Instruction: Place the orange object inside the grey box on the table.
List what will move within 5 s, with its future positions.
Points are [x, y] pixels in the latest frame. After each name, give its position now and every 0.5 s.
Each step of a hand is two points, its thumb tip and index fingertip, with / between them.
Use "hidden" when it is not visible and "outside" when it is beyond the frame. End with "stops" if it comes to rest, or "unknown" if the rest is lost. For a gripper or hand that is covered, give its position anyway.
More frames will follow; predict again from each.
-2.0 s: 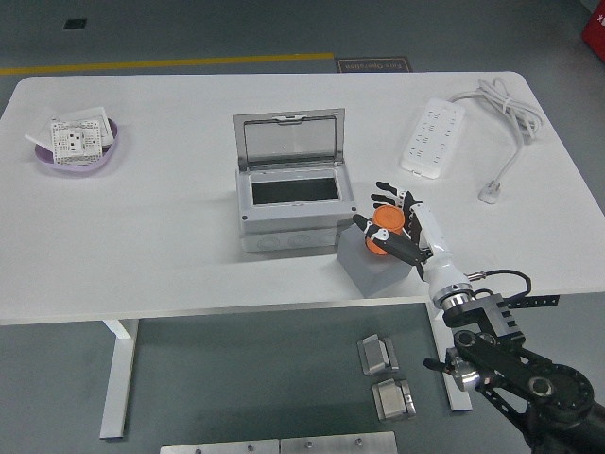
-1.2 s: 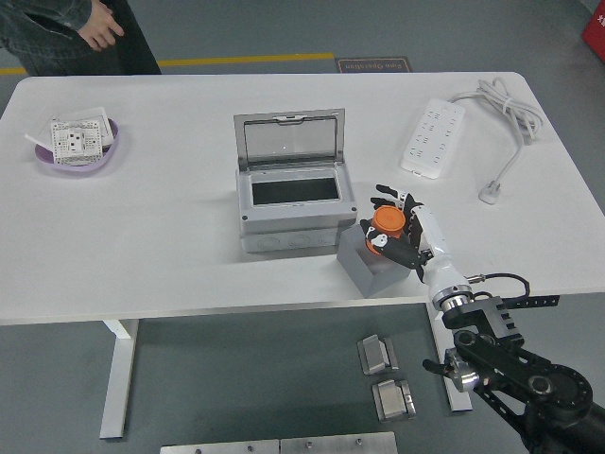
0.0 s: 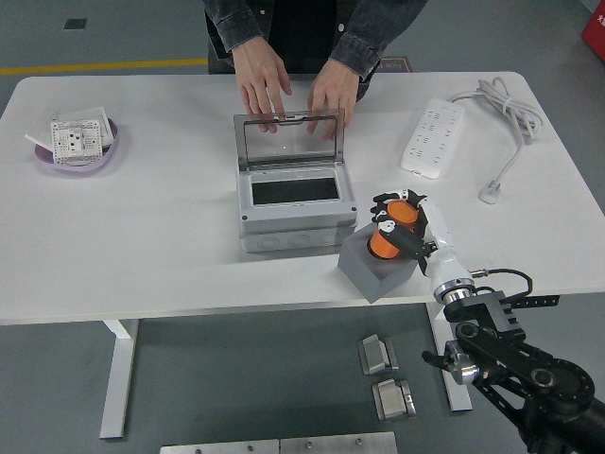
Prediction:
orange cylinder: [393, 230] [389, 210] [355, 186] [324, 171] [301, 166] [301, 169] [302, 184] [293, 189] [292, 191] [291, 195] [298, 198]
black and white robot hand: [376, 219]/[374, 199] [370, 198]/[365, 180] [327, 181]/[322, 161] [294, 171]/[286, 152] [271, 168]/[263, 150] [272, 172]/[264, 153] [263, 181]/[261, 147] [267, 191]/[261, 140] [265, 184]/[260, 125] [277, 180]/[275, 122] [279, 158]/[282, 97]
human hand on the left: [289, 94]/[283, 119] [278, 119]/[276, 145] [280, 118]/[269, 152] [280, 117]/[267, 155] [279, 117]/[266, 154] [278, 117]/[266, 153] [277, 117]/[266, 155] [277, 118]/[267, 157] [241, 164]/[230, 174] [243, 178]/[223, 199] [258, 117]/[260, 135]
human hand on the right: [309, 110]/[310, 132] [301, 117]/[306, 154] stops

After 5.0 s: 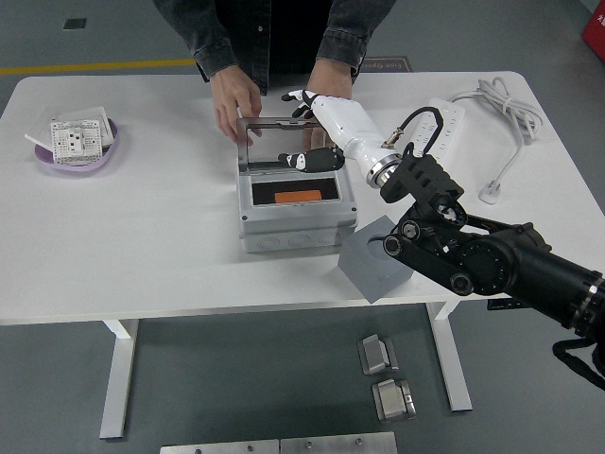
transparent hinged lid of grey box: [291, 142] [291, 142] [291, 142] [291, 144] [291, 152] [292, 163] [293, 183] stops
black and white robot hand: [279, 158]/[282, 97] [274, 131]/[287, 78] [274, 144]/[287, 96] [278, 152]/[290, 102] [281, 172]/[292, 119] [275, 195]/[284, 139] [285, 206]/[295, 153] [334, 197]/[339, 142] [418, 157]/[439, 125] [516, 94]/[509, 77] [585, 78]/[528, 72]
human hand on the left: [258, 117]/[260, 135] [276, 121]/[280, 148] [278, 125]/[271, 157] [277, 128]/[270, 158] [276, 128]/[269, 149] [275, 129]/[270, 156] [286, 119]/[279, 131] [60, 17]/[53, 37] outside outside outside
human hand on the right: [305, 117]/[307, 152] [305, 118]/[307, 154] [305, 118]/[307, 152] [305, 118]/[306, 150] [306, 117]/[306, 146] [306, 117]/[305, 144] [308, 115]/[305, 148] [180, 89]/[195, 95] outside outside outside

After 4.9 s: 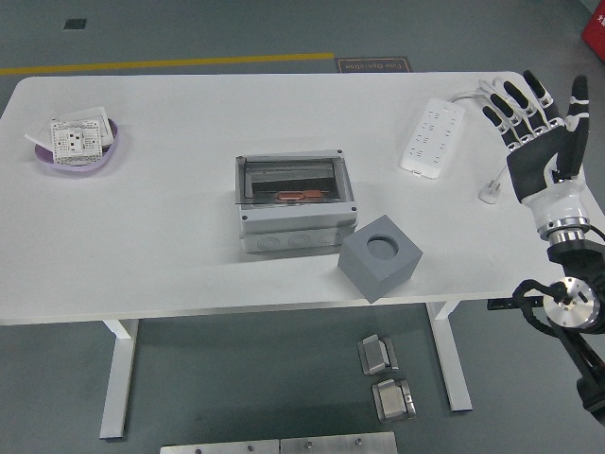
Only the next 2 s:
black and white robot hand: [580, 78]/[527, 73] [601, 78]/[532, 71] [595, 87]/[528, 82] [575, 89]/[520, 89] [562, 91]/[514, 94]

